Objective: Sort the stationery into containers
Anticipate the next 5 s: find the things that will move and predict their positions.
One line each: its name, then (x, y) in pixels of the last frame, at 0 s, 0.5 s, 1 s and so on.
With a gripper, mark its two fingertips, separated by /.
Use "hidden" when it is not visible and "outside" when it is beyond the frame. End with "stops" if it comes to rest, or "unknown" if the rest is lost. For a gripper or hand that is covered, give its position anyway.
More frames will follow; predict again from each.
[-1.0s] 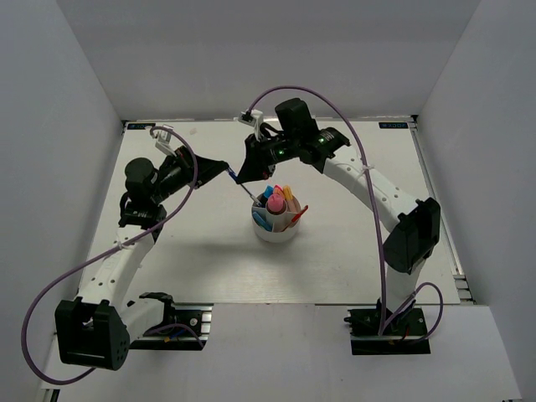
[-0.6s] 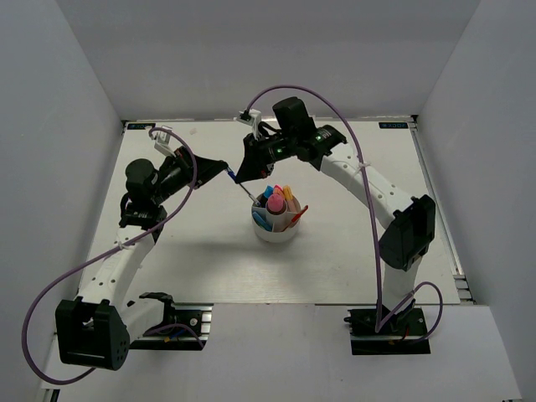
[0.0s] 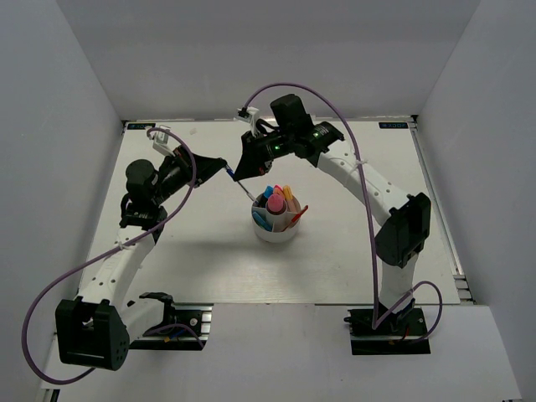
blue pen: (241, 183) (241, 183) (241, 183) (242, 180) (241, 177) (241, 177) (245, 176) (248, 175) (247, 170) (258, 182) (282, 208)
robot's left gripper: (226, 163)/(227, 162) (226, 162)/(226, 162) (226, 162)/(227, 161) (226, 159)/(227, 159) (226, 157)/(228, 157) (227, 157)/(228, 156) (231, 156)/(232, 155) (236, 152)/(237, 151) (234, 144)/(235, 144) (261, 159)/(262, 160) (305, 196)/(305, 198)
robot's right gripper: (232, 177)/(232, 177) (232, 176)/(232, 176) (233, 175)/(233, 175) (233, 172)/(233, 172) (233, 169)/(233, 169) (233, 168)/(233, 168) (238, 170)/(238, 170) (240, 173)/(244, 168) (253, 189)/(262, 176) (321, 172)/(339, 172) (334, 173)/(351, 175)

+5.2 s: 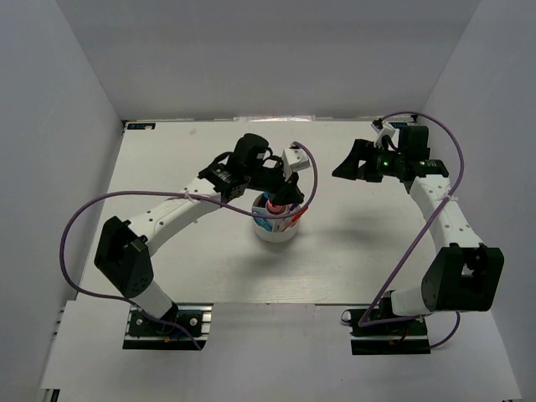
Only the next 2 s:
robot's left gripper: (303, 197)/(304, 199) (302, 203)/(302, 205) (300, 199)/(305, 211) (252, 132)/(272, 139) (194, 165)/(216, 159)
robot's right gripper: (333, 173)/(350, 175) (333, 171)/(349, 173) (333, 170)/(349, 172) (338, 170)/(356, 169) (353, 177)/(374, 175)

